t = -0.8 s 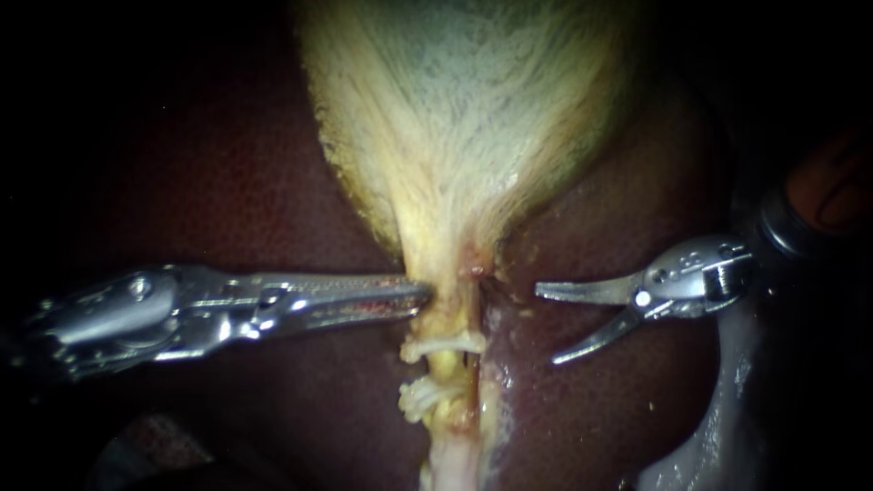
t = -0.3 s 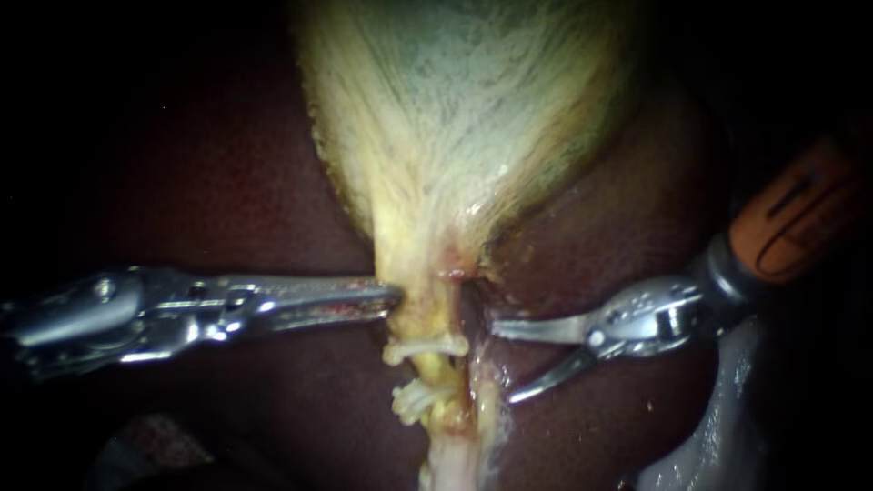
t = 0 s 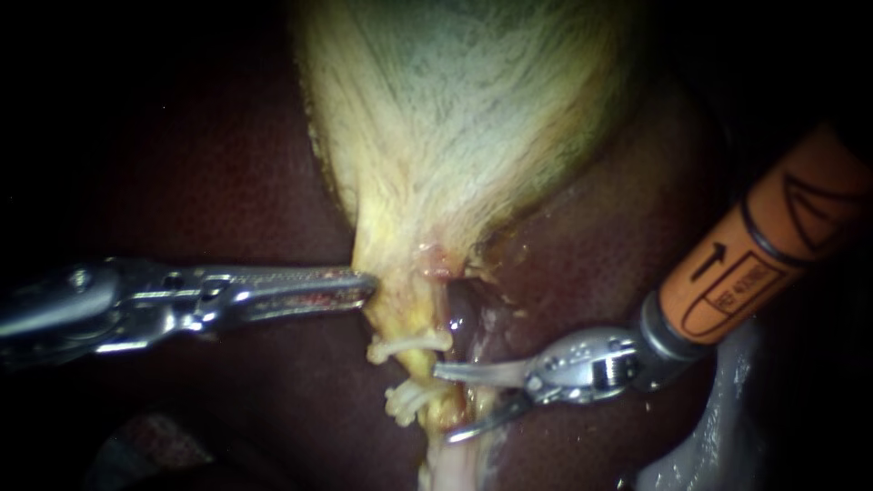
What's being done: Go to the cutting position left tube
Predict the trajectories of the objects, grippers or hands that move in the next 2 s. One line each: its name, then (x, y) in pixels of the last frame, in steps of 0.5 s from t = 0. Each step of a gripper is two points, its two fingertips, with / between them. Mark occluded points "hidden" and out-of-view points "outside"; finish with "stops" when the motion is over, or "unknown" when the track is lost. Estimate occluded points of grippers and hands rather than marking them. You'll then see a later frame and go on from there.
right gripper: (435, 370)/(445, 438) (420, 363)/(432, 428) (419, 349)/(435, 418) (410, 362)/(394, 417) (402, 367)/(376, 417)

